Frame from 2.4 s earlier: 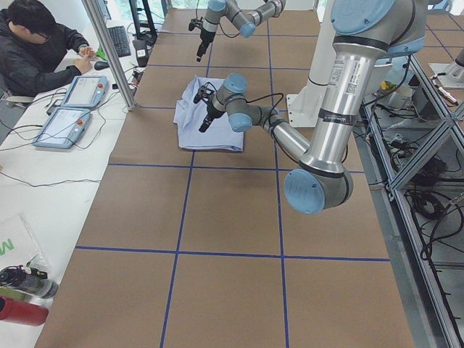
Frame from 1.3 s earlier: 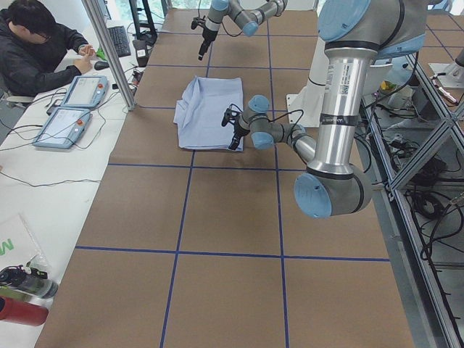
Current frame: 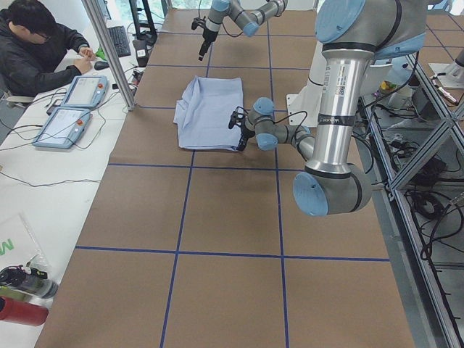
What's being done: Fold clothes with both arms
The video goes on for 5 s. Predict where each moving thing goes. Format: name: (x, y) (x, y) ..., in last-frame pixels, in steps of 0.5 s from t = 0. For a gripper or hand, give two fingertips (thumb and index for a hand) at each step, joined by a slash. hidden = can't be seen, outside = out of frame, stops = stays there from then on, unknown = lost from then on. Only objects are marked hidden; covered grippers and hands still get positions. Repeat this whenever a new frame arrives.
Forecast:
light blue shirt: (210, 115) (210, 116) (210, 116) (209, 117) (202, 116) (196, 116) (194, 117) stops
robot's left gripper: (238, 149)/(242, 136) (238, 151)/(242, 138) (238, 146)/(240, 142) (233, 147)/(233, 147) (204, 153)/(204, 153) (167, 145)/(167, 145) (156, 137)/(157, 137) (162, 139)/(169, 127) (170, 139)/(179, 125) (178, 138)/(186, 124) (181, 138)/(189, 124)
robot's right gripper: (200, 61)/(205, 54) (201, 62)/(205, 54) (201, 62)/(205, 54) (201, 62)/(205, 55) (202, 64)/(207, 56) (203, 65)/(207, 57) (205, 67)/(209, 60) (208, 75)/(214, 68) (211, 82)/(218, 75) (210, 82)/(217, 77) (213, 86)/(222, 82)

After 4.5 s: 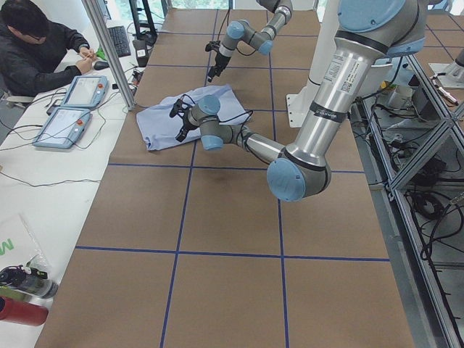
light blue shirt: (192, 117) (192, 117) (192, 117) (192, 117) (192, 118) (192, 118) (194, 117) (198, 115) (202, 113) (204, 112) (206, 111)
robot's left gripper: (178, 138)/(185, 124) (181, 138)/(188, 124) (181, 137)/(189, 124) (181, 136)/(189, 123) (181, 137)/(189, 123) (182, 139)/(189, 125) (182, 140)/(190, 126) (183, 137)/(190, 123) (195, 123)/(202, 108) (230, 121)/(232, 104) (256, 126)/(252, 111)
robot's right gripper: (210, 82)/(217, 77) (213, 86)/(221, 81) (218, 91)/(226, 86) (220, 93)/(227, 87) (222, 95)/(228, 90) (223, 95)/(226, 91) (224, 92)/(225, 92) (227, 89)/(227, 88) (236, 84)/(237, 84) (237, 81)/(237, 81) (236, 79)/(236, 79)

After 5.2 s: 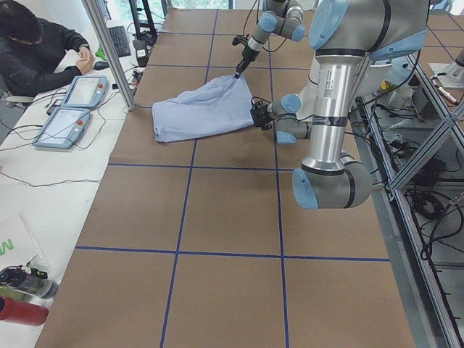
light blue shirt: (207, 110) (207, 110) (207, 110) (212, 109) (220, 106) (228, 104) (227, 106) (223, 109) (219, 111) stops
robot's left gripper: (257, 126)/(253, 112) (257, 123)/(252, 111) (256, 121)/(253, 111) (258, 105)/(257, 105) (265, 88)/(265, 88) (261, 77)/(261, 76) (236, 79)/(236, 79) (214, 98)/(214, 98) (203, 111)/(203, 111) (201, 114)/(201, 114) (195, 119)/(195, 114)
robot's right gripper: (236, 78)/(236, 78) (236, 78)/(236, 78) (236, 78)/(236, 78) (237, 76)/(237, 76) (252, 65)/(253, 65) (255, 58)/(255, 58) (239, 62)/(239, 62) (221, 73)/(221, 73) (208, 86)/(208, 86) (201, 92)/(202, 92) (197, 95)/(200, 92)

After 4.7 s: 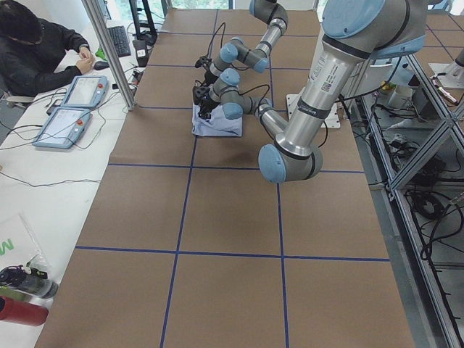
robot's left gripper: (199, 116)/(199, 116) (191, 121)/(194, 110) (192, 122)/(197, 108) (192, 121)/(197, 106) (194, 122)/(200, 106) (195, 122)/(201, 107) (195, 125)/(202, 110) (195, 136)/(205, 123) (193, 142)/(205, 129) (188, 153)/(201, 140) (182, 205)/(192, 185)
robot's right gripper: (200, 94)/(200, 94) (196, 93)/(201, 88) (201, 98)/(208, 89) (204, 106)/(208, 96) (195, 106)/(199, 95) (187, 102)/(192, 92) (189, 91)/(193, 81) (202, 57)/(202, 47) (216, 23)/(212, 14) (236, 6)/outside (245, 8)/(243, 1)

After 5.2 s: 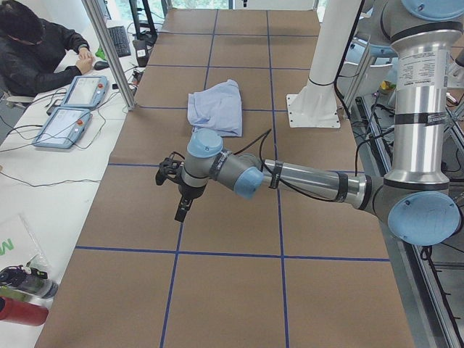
hand on the right: (85, 55)/(89, 59) (85, 55)/(89, 59) (83, 53)/(88, 57) (76, 47)/(82, 51) (70, 41)/(76, 44) (62, 28)/(63, 28) (58, 22)/(57, 19) (69, 36)/(70, 35) (80, 50)/(83, 52) (83, 54)/(87, 58) (83, 54)/(87, 58)
robot's left gripper: (180, 220)/(189, 199) (185, 252)/(195, 228) (201, 261)/(209, 235) (212, 250)/(219, 224) (206, 256)/(215, 230) (205, 258)/(213, 232) stops

